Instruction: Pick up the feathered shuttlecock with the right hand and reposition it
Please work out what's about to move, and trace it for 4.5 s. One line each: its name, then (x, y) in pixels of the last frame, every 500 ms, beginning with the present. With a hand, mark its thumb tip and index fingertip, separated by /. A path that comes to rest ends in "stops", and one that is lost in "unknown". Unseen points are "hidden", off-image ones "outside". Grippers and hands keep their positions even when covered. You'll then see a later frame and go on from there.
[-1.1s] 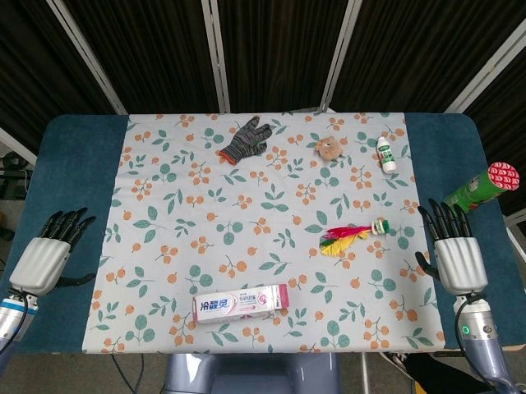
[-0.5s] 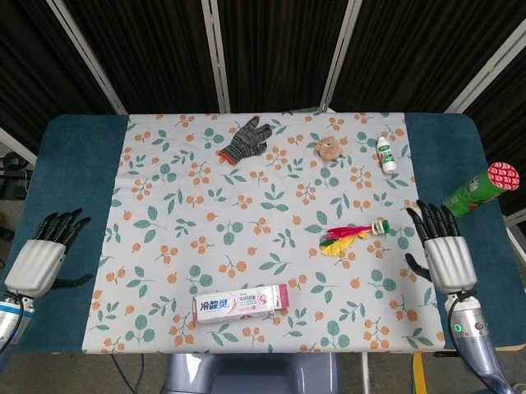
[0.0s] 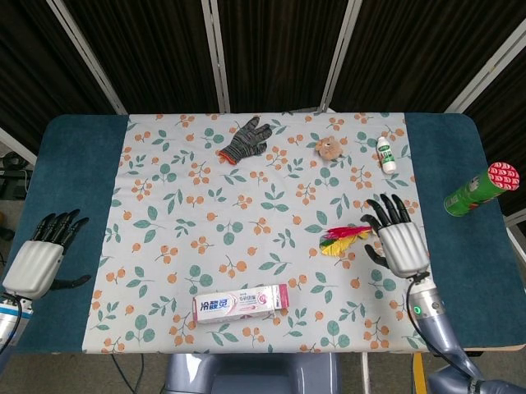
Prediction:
colorful feathered shuttlecock: (353, 236) (353, 236) (353, 236) (353, 236) (353, 236) (353, 235) (343, 230) (310, 218) (317, 222) (318, 222)
right robot hand: (366, 245)/(361, 219) (327, 245)/(325, 230) (322, 242)/(325, 229) (322, 242)/(330, 229) (324, 241)/(331, 230) (326, 236)/(330, 231) (324, 225)/(326, 221) (344, 201)/(346, 197) (354, 200)/(357, 196) (383, 208)/(382, 193)

